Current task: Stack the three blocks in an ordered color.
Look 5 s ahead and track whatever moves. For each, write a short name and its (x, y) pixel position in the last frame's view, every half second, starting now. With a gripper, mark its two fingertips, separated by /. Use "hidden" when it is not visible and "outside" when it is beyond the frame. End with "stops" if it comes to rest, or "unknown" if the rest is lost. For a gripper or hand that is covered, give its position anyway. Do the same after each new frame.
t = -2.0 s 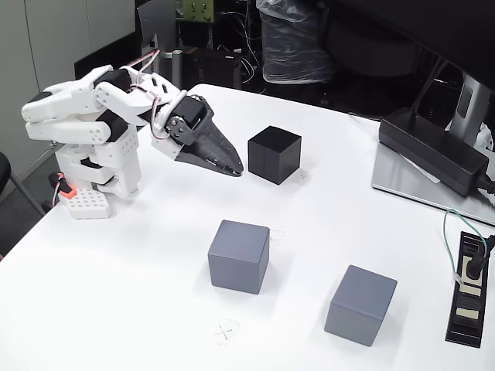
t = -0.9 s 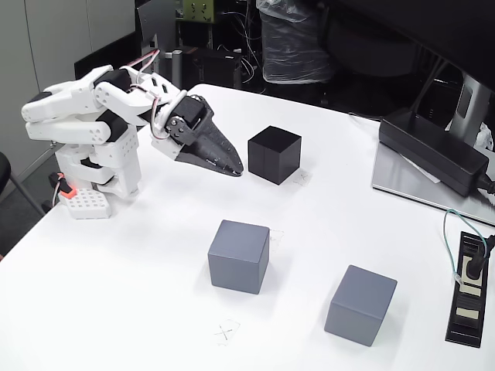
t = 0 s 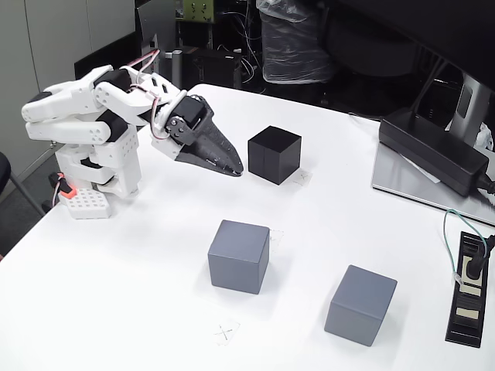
gripper: (244, 175)/(244, 174) (244, 175)/(244, 174) (244, 175)/(246, 173) (248, 165)/(260, 147) (249, 129)/(261, 98) (246, 109)/(264, 78) (278, 184)/(331, 162) (306, 241)/(374, 244) (327, 277)/(394, 289) (324, 295)/(388, 309) (330, 299)/(393, 312)

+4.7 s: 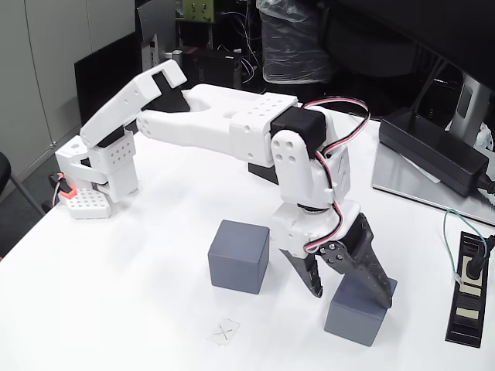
gray cube: (360, 305) (358, 305) (356, 305) (356, 305) (351, 300) (347, 284) (338, 254) (319, 233) (289, 219) (259, 205) (246, 206)
gripper: (323, 297)/(386, 312) (333, 300)/(396, 312) (328, 305)/(390, 319) (328, 305)/(389, 319) (335, 304)/(381, 313) (316, 287)/(363, 299) (314, 249)/(367, 255) (283, 211)/(339, 209) (235, 215)/(286, 219) (234, 208)/(284, 212) (215, 188)/(264, 188)

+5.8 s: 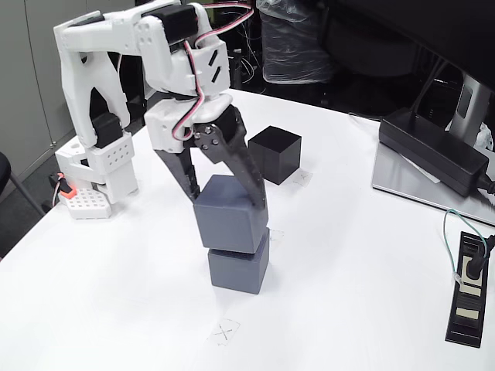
gray cube: (231, 213) (230, 215) (230, 217) (234, 222) stops
black cube: (275, 155) (275, 155) (275, 155) (275, 155) (275, 155) (275, 155) (275, 155) (275, 155) (277, 153) (280, 142) (282, 122)
gripper: (206, 209)/(254, 213) (205, 211)/(254, 214) (206, 211)/(259, 213) (208, 208)/(268, 210) (230, 129)/(285, 105) (231, 108)/(255, 83) (241, 141)/(259, 115) (264, 154)/(285, 128) (275, 161)/(296, 137) (278, 160)/(295, 140) (272, 124)/(297, 104)

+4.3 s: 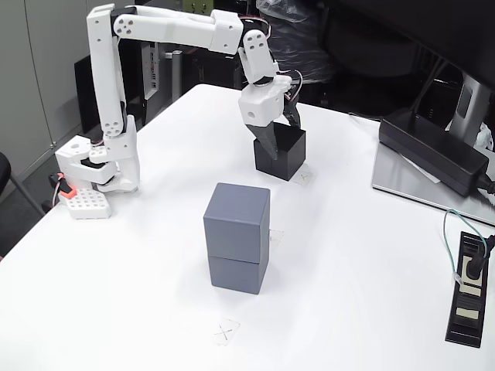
black cube: (280, 151) (279, 129) (294, 117) (268, 92) (213, 154) (220, 155) (227, 155) (222, 166) (222, 167) (223, 167) (229, 168)
gripper: (279, 160)/(296, 140) (275, 147)/(297, 127) (281, 121)/(313, 98) (239, 99)/(286, 68) (181, 155)/(238, 131) (182, 165)/(237, 143) (197, 156)/(251, 134) (195, 167)/(247, 148) (194, 169)/(246, 150) (194, 169)/(246, 150) (201, 171)/(254, 149)

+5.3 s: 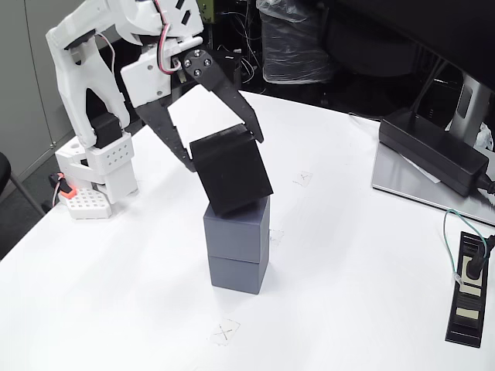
gripper: (202, 171)/(255, 150) (201, 172)/(257, 149) (201, 171)/(263, 146) (199, 163)/(261, 136) (182, 101)/(188, 97) (207, 52)/(207, 51) (238, 110)/(240, 108) (253, 169)/(254, 168) (255, 166)/(255, 166) (256, 165)/(256, 165) (251, 171)/(251, 171)

